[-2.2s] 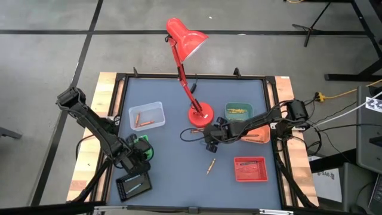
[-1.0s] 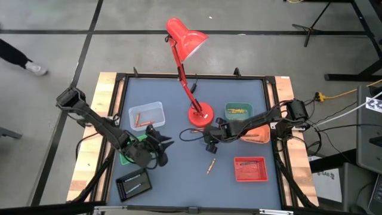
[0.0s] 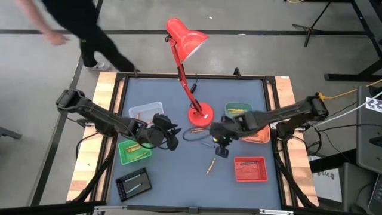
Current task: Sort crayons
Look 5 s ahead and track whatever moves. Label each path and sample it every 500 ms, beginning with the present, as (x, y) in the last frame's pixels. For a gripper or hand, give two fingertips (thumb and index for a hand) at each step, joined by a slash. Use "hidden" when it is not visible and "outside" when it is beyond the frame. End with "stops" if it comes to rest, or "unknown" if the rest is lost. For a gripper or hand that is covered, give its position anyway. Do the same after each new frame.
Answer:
hand on the left: (68, 39)/(65, 44) (182, 55)/(180, 59) (265, 58)/(262, 63) (348, 61)/(343, 68) (362, 72)/(357, 74) outside outside outside outside outside outside
robot's left gripper: (179, 126)/(181, 129) (201, 128)/(202, 133) (205, 134)/(206, 139) (203, 140)/(203, 145) (203, 138)/(202, 143) (208, 143)/(207, 147) (208, 144)/(207, 147) (209, 145)/(209, 145) (220, 150)/(220, 150) (226, 155)/(226, 155) (226, 156)/(226, 156)
robot's right gripper: (214, 141)/(214, 140) (234, 163)/(234, 162) (245, 165)/(245, 165) (247, 163)/(247, 162) (246, 164)/(246, 163) (246, 166)/(247, 160) (247, 167)/(247, 162) (243, 172)/(243, 166) (227, 159)/(228, 153) stops

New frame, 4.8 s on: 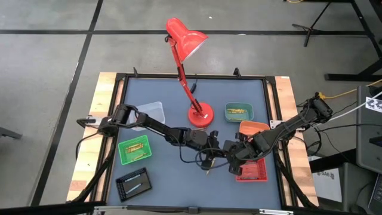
robot's left gripper: (226, 156)/(226, 156) (226, 155)/(226, 156) (226, 159)/(224, 164) (223, 169)/(222, 175) (218, 163)/(219, 170) (212, 161)/(213, 167) (212, 159)/(214, 164) (214, 157)/(216, 162) (213, 158)/(215, 163) (211, 164)/(213, 170) (210, 163)/(212, 168)
robot's right gripper: (229, 158)/(230, 153) (230, 157)/(230, 157) (232, 160)/(232, 159) (249, 170)/(249, 169) (259, 168)/(259, 167) (259, 167)/(258, 165) stops

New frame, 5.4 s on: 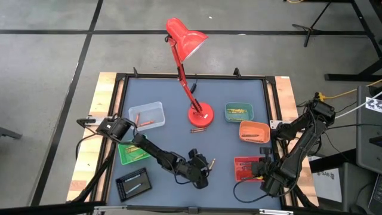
yellow crayon: (211, 166) (212, 166) (214, 163) (215, 159) (223, 139) (233, 116) (237, 111) (230, 115) (209, 123) (188, 130) (161, 134)
robot's left gripper: (210, 164)/(212, 170) (209, 165)/(211, 171) (209, 159)/(210, 163) (211, 161)/(211, 161) (226, 146)/(226, 146) (234, 114)/(234, 114) (234, 113)/(234, 114) (234, 117)/(234, 117) (215, 123)/(215, 123) (184, 128)/(184, 128) (153, 131)/(153, 132)
robot's right gripper: (259, 168)/(258, 164) (258, 168)/(258, 164) (258, 169)/(258, 165) (259, 170)/(258, 166) (262, 159)/(262, 155) (260, 155)/(260, 151) (256, 151)/(257, 147) (252, 152)/(253, 149) (245, 148)/(246, 144) (229, 138)/(230, 134) (213, 131)/(214, 127)

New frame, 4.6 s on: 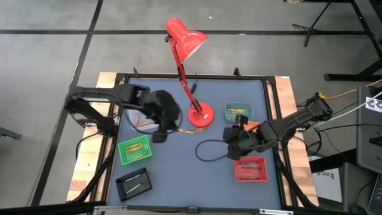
yellow crayon: (185, 131) (158, 135) (141, 144) (137, 148) (136, 149) (136, 150) (135, 153) (135, 154) stops
hand on the right: outside outside outside outside outside outside outside outside (295, 53)/(298, 59) (260, 51)/(263, 56) (232, 49)/(235, 53)
robot's left gripper: (179, 129)/(179, 129) (150, 133)/(150, 133) (139, 142)/(139, 143) (135, 143)/(135, 143) (133, 142)/(134, 144) (136, 142)/(137, 146) (136, 143)/(138, 147) (137, 142)/(139, 146) (139, 142)/(140, 146) stops
robot's right gripper: (226, 137)/(227, 133) (211, 129)/(212, 125) (201, 127)/(202, 124) (196, 129)/(197, 125) (197, 132)/(197, 128) (197, 133)/(197, 129) (197, 133)/(197, 129) (189, 135)/(189, 132) (191, 133)/(192, 130) (196, 135)/(196, 132) (197, 137)/(197, 134)

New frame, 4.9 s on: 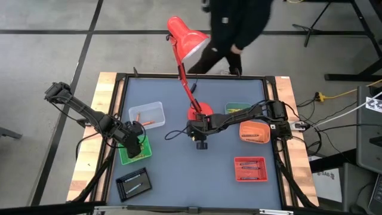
hand on the left: outside outside (141, 13)/(133, 15) (127, 23)/(115, 24) (132, 24)/(120, 26) (137, 26)/(124, 28) stops
hand on the right: (232, 49)/(235, 53) outside outside (177, 4)/(178, 10) (182, 6)/(182, 12) (186, 8)/(186, 14) stops
robot's left gripper: (141, 142)/(142, 146) (146, 141)/(147, 144) (159, 138)/(159, 141) (156, 124)/(155, 125) (153, 121)/(153, 121) stops
robot's right gripper: (196, 137)/(196, 134) (198, 138)/(197, 137) (198, 138)/(198, 138) (199, 140)/(199, 140) (212, 135)/(212, 134) (235, 126)/(235, 126) (250, 132)/(250, 131) (253, 134)/(253, 131) (246, 134)/(247, 129) (210, 129)/(211, 124) (196, 134)/(196, 129)

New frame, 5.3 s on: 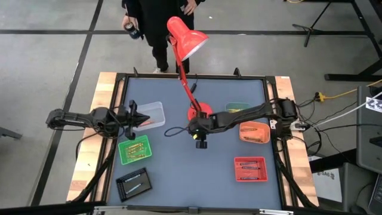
robot's right gripper: (194, 134)/(194, 130) (194, 136)/(194, 131) (189, 132)/(190, 127) (191, 132)/(192, 127) (195, 132)/(195, 127) (200, 134)/(200, 129) (201, 136)/(202, 131) (204, 138)/(204, 134) (204, 137)/(204, 136) stops

